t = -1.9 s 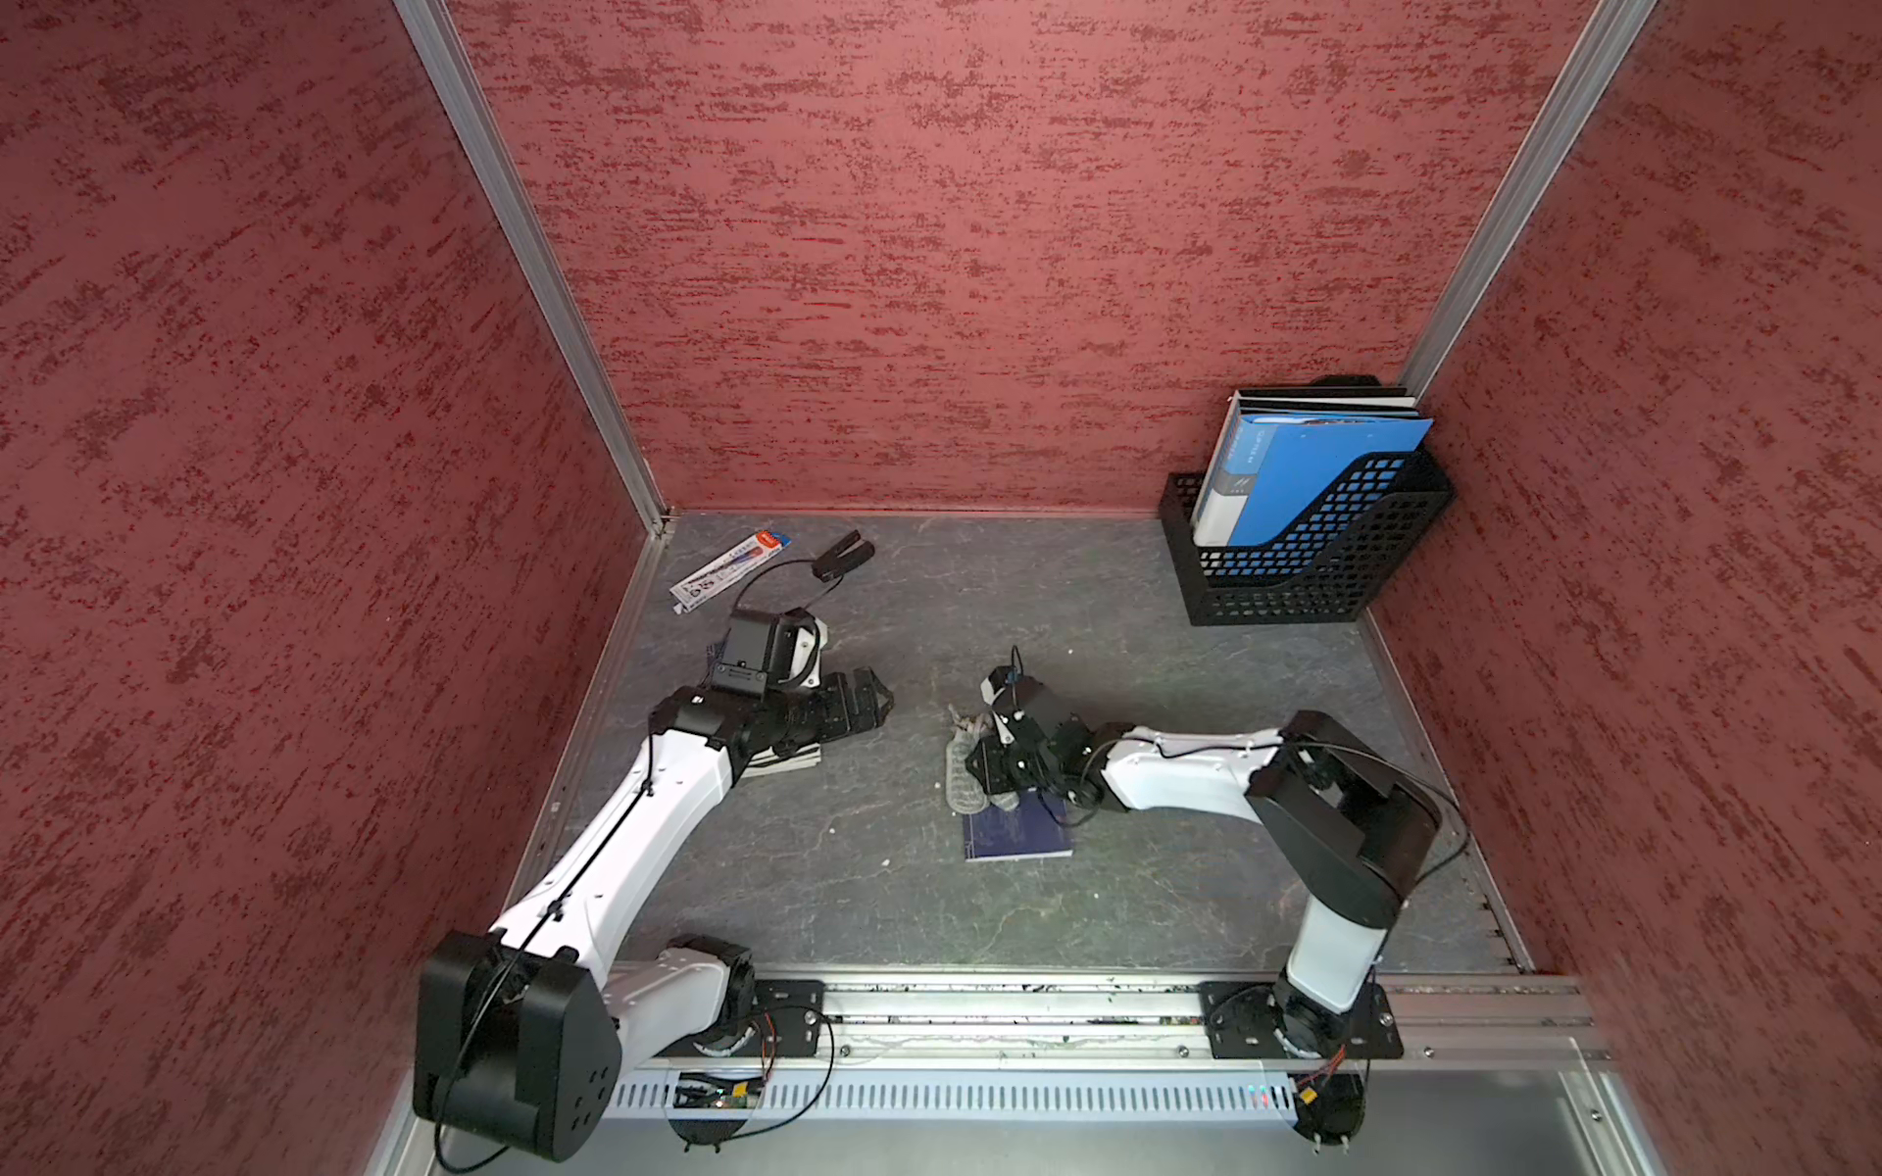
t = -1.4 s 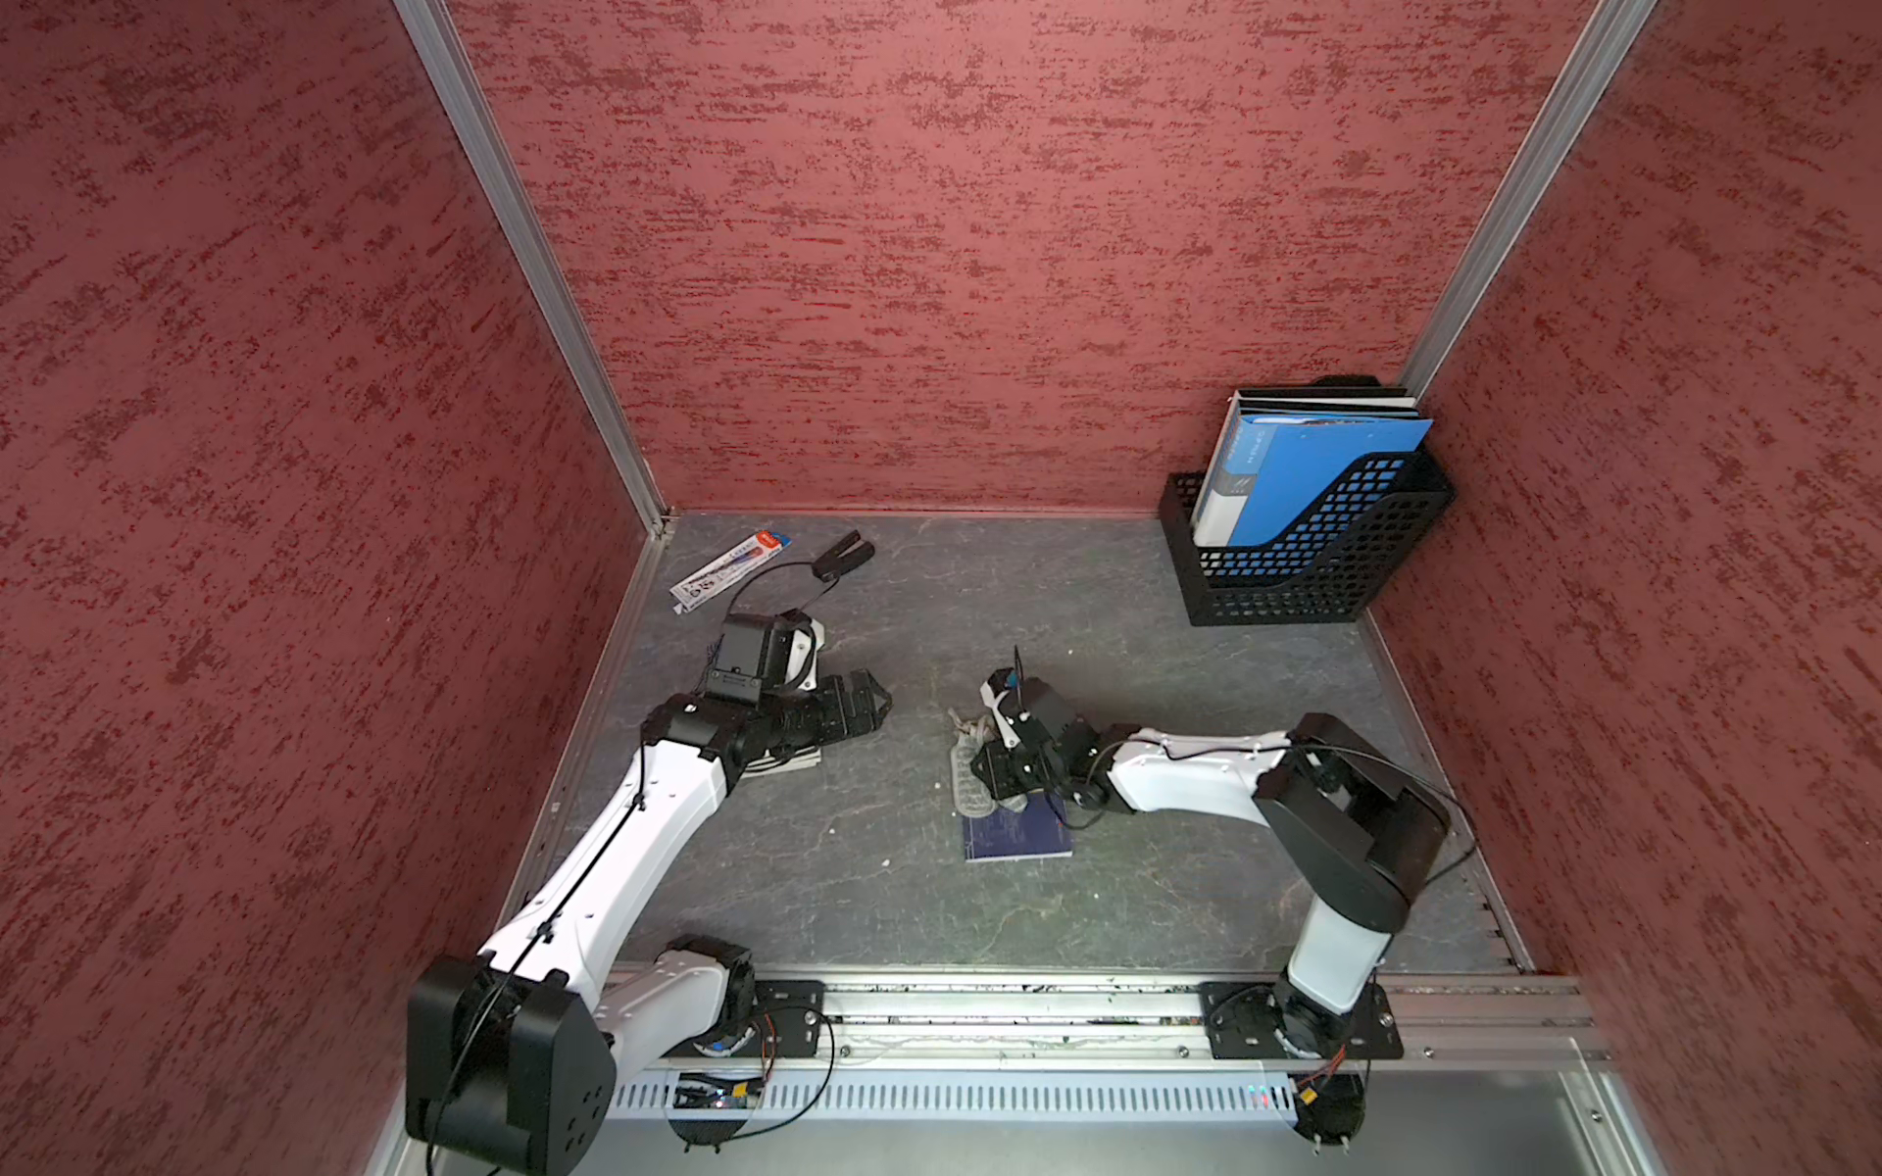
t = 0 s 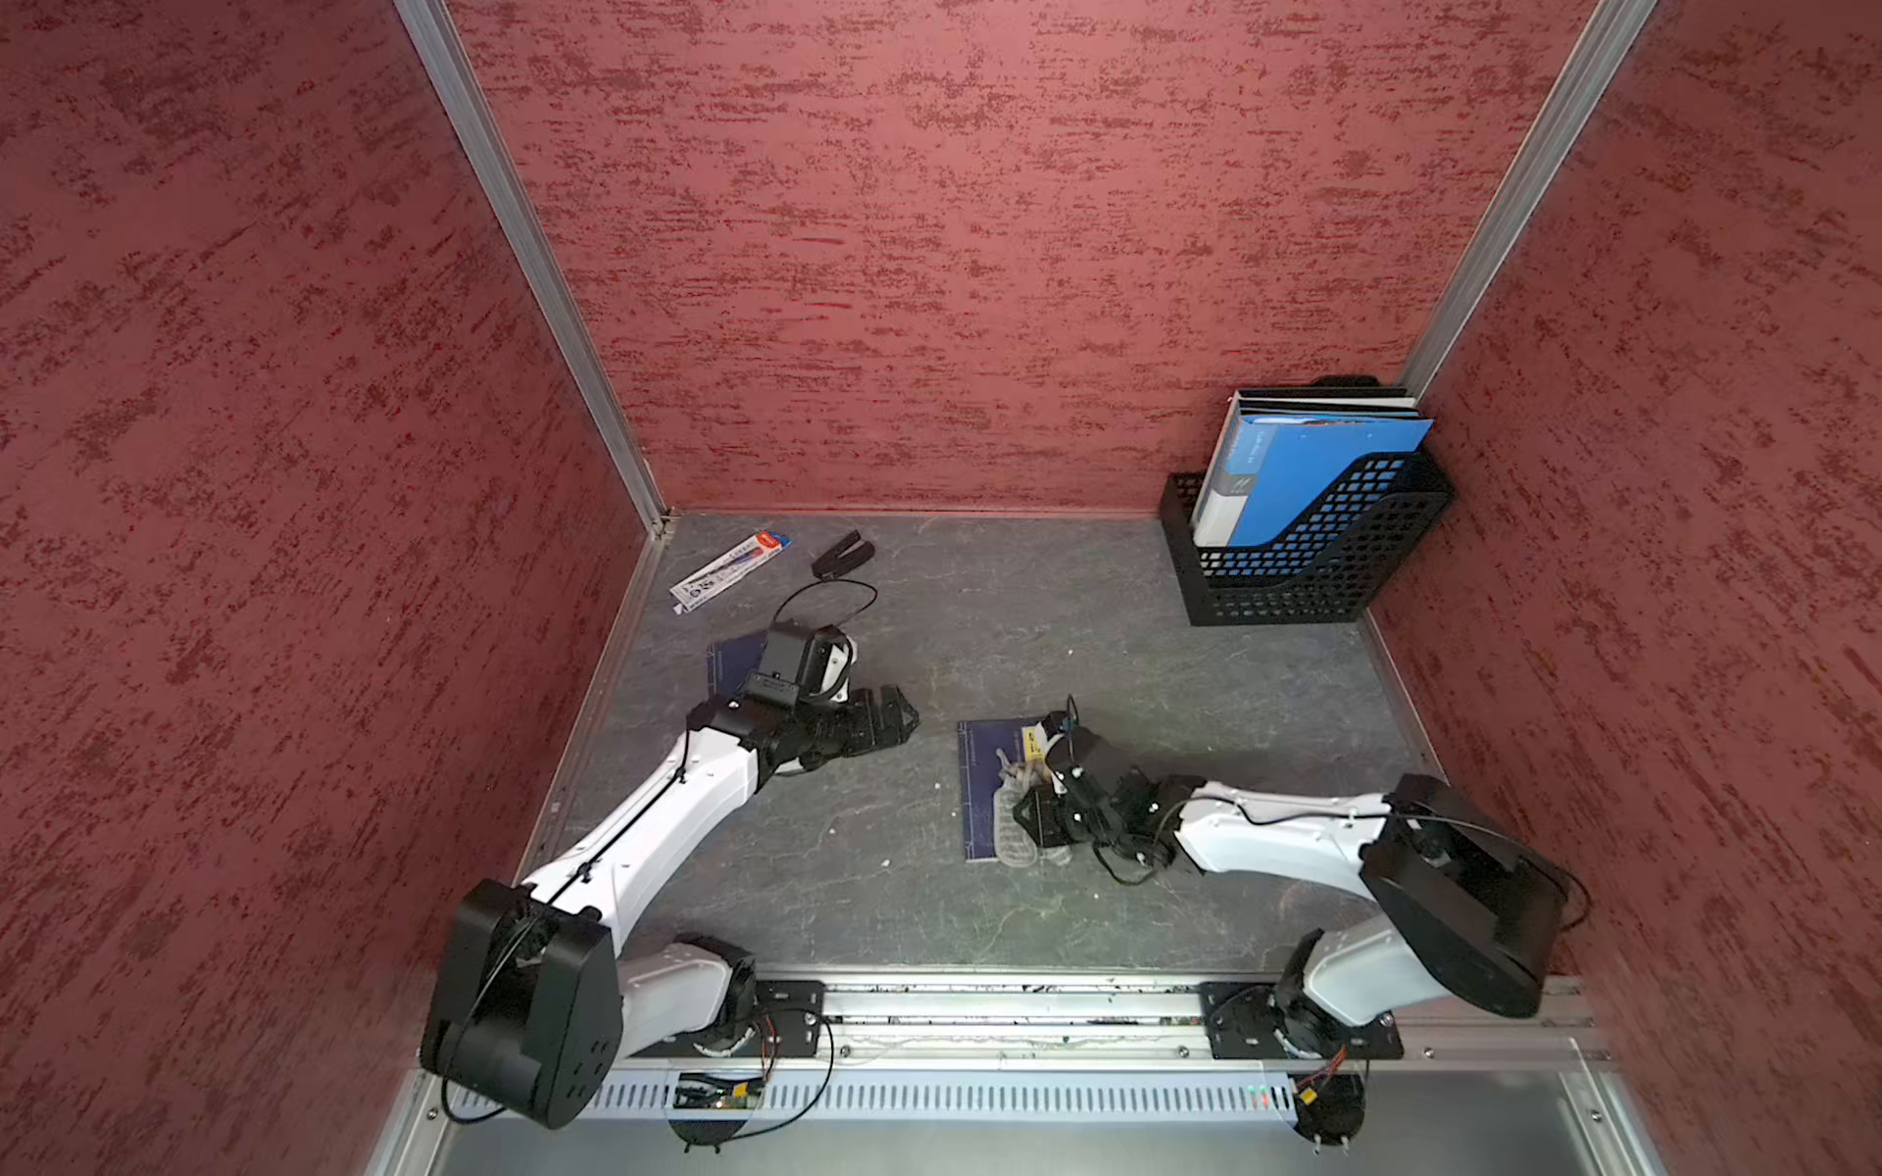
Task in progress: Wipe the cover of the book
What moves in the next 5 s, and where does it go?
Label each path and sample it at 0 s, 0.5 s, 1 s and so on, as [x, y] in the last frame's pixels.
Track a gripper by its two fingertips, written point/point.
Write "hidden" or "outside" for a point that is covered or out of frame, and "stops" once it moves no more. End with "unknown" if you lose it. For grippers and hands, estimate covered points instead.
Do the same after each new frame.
grey striped cloth: [1026, 817] [1017, 812] [1022, 755] [1036, 739] [1062, 764] [1104, 749] [1132, 735] stops
robot's left gripper: [855, 737]/[916, 720] [863, 738]/[925, 723] [869, 737]/[931, 724] [871, 739]/[934, 726] [876, 741]/[940, 728] [890, 748]/[954, 738] [902, 752]/[966, 744] [913, 759]/[976, 750] [937, 769]/[993, 759] [947, 789]/[995, 781] [955, 800]/[996, 792]
robot's right gripper: [1020, 816]/[1038, 813] [1019, 824]/[1038, 823] [1020, 747]/[1039, 748] [1034, 730]/[1052, 730] [1060, 782]/[1080, 781] [1112, 717]/[1135, 719] [1144, 707]/[1179, 710] [1070, 730]/[1105, 727] [1057, 790]/[1081, 788] [1055, 796]/[1070, 795] [1057, 801]/[1068, 800]

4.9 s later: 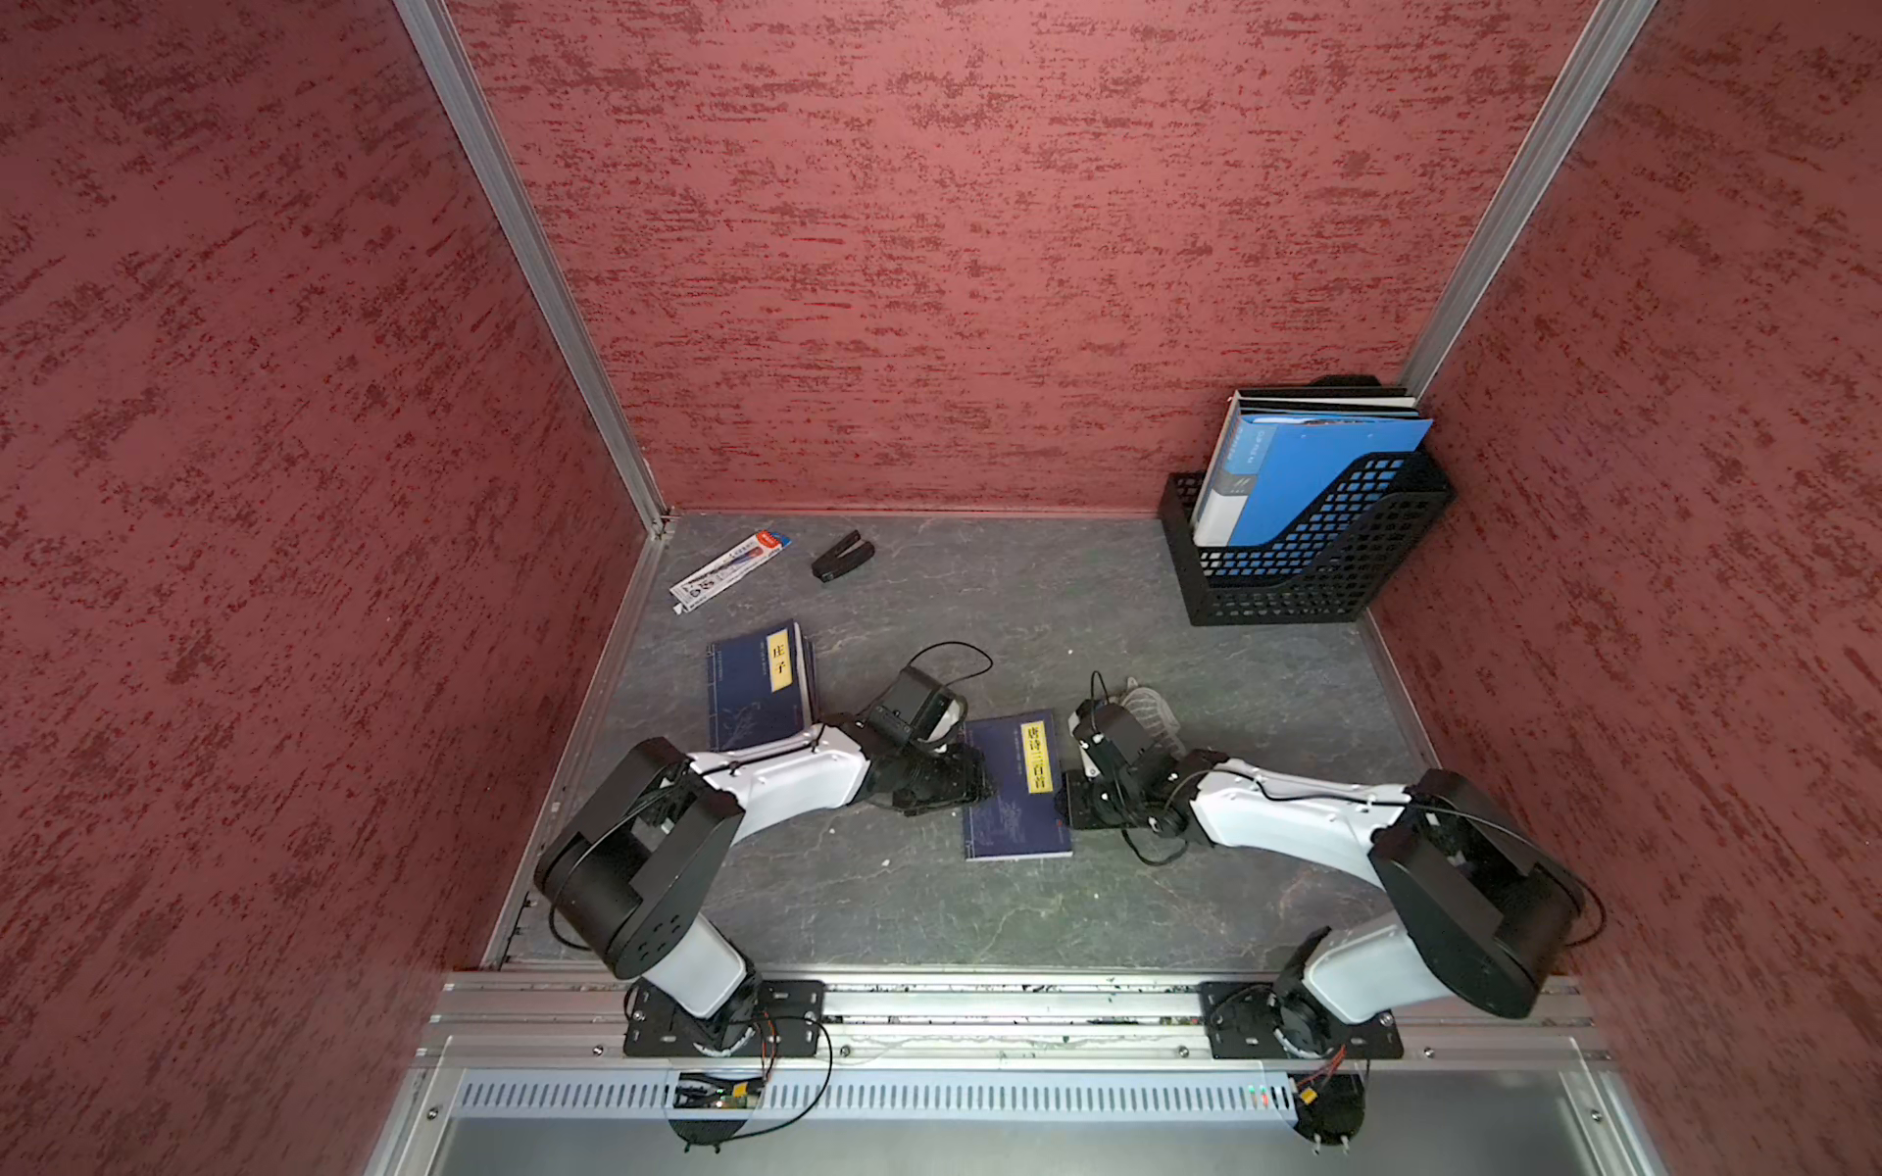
dark blue book with yellow label: [1015, 785] [1017, 783] [1006, 764] [987, 733] [893, 692] [750, 644] [751, 663] [755, 681] stops
robot's left gripper: [954, 799]/[996, 791] [969, 796]/[1005, 787] [982, 785]/[1004, 778] [987, 762]/[990, 761] [854, 659]/[857, 657] [733, 664]/[735, 660] [726, 685]/[728, 681] [725, 692]/[728, 689] [734, 700]/[738, 697] [729, 704]/[734, 700] [720, 713]/[738, 701]
robot's right gripper: [1058, 802]/[1069, 801] [1056, 800]/[1067, 799] [1053, 797]/[1064, 797] [1048, 786]/[1073, 784] [1013, 693]/[1052, 687] [1022, 707]/[1065, 696] stops

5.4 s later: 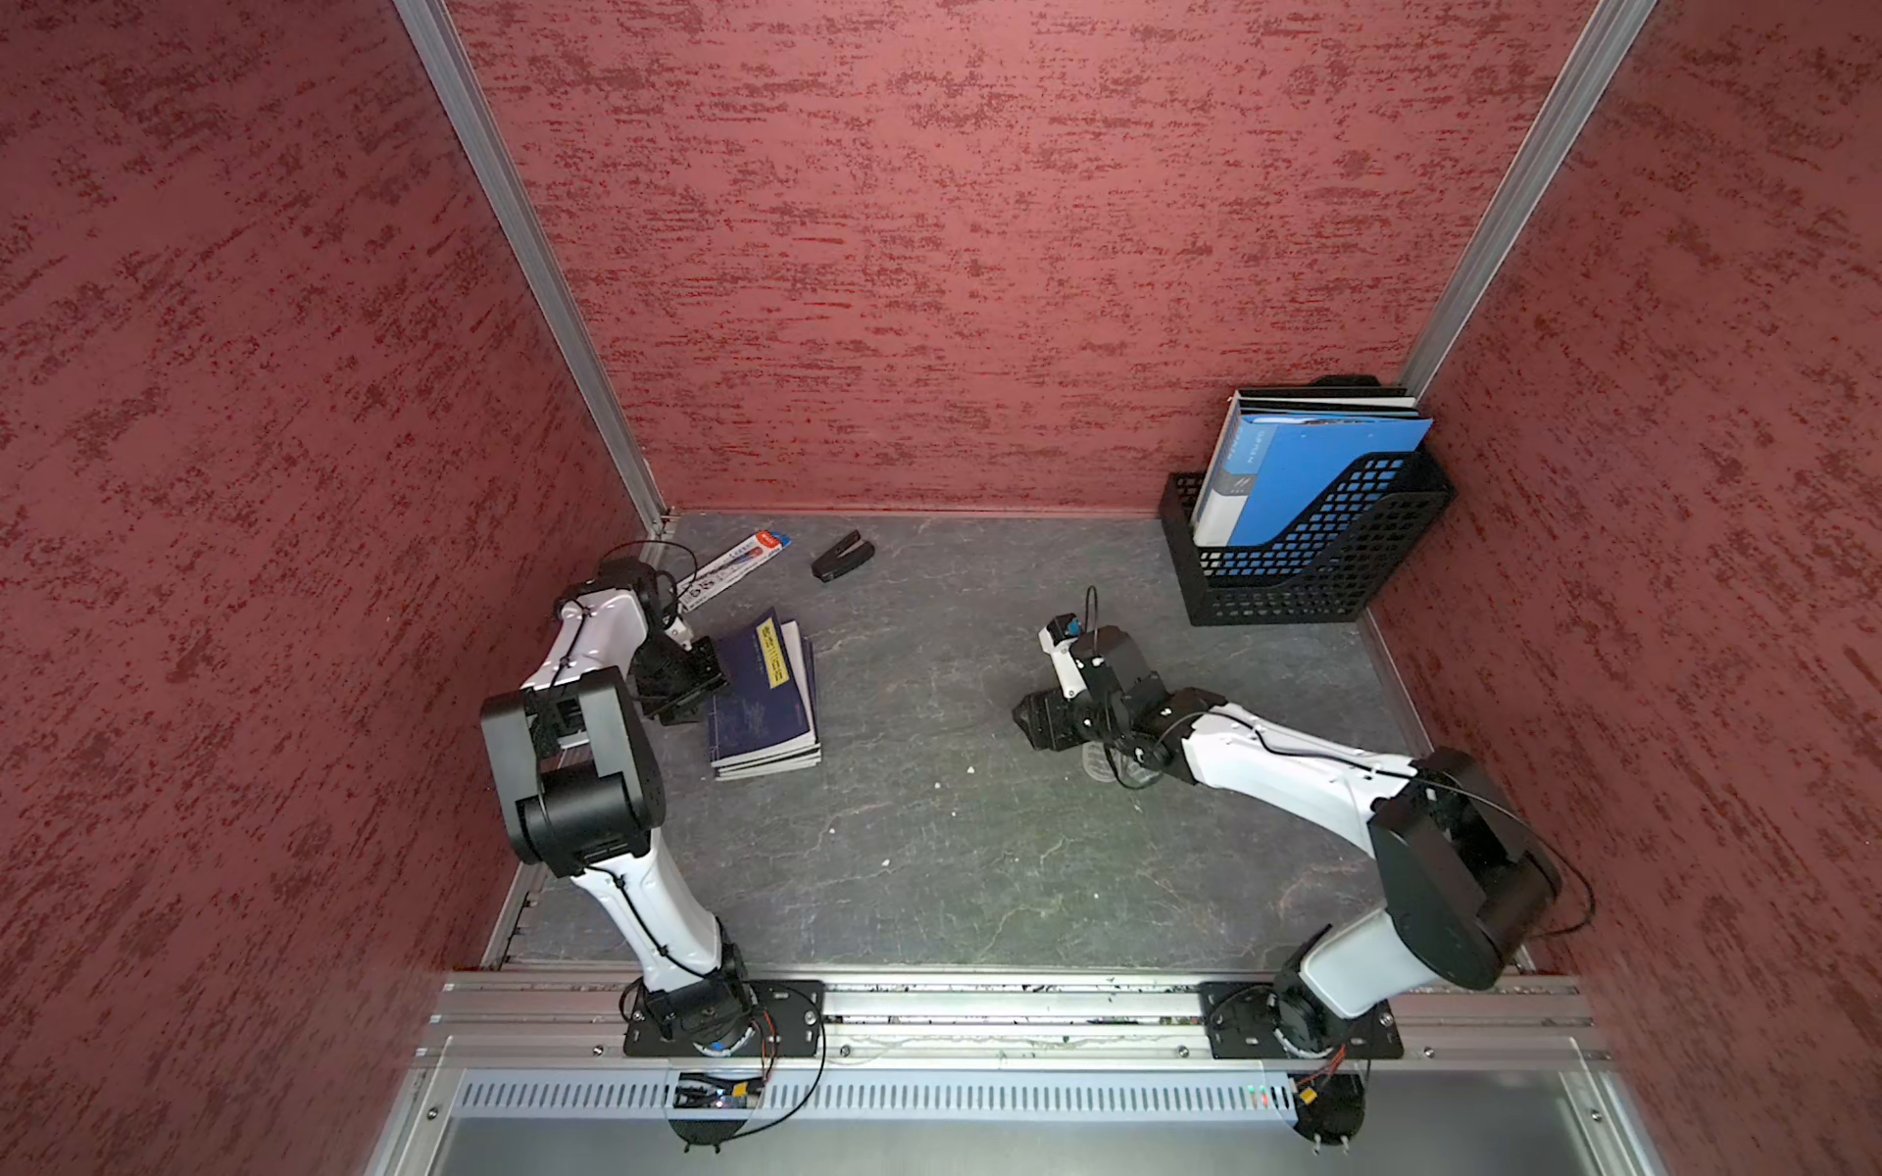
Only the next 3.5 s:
robot's left gripper: [704, 716]/[737, 697] [689, 707]/[746, 680] [696, 667]/[758, 635] [727, 671]/[791, 654] [727, 667]/[794, 655] [730, 661]/[797, 653] stops
robot's right gripper: [1019, 711]/[1062, 698] [1024, 707]/[1068, 695] [1097, 639]/[1152, 635] [1185, 632]/[1256, 638] [1235, 655]/[1308, 671] stops

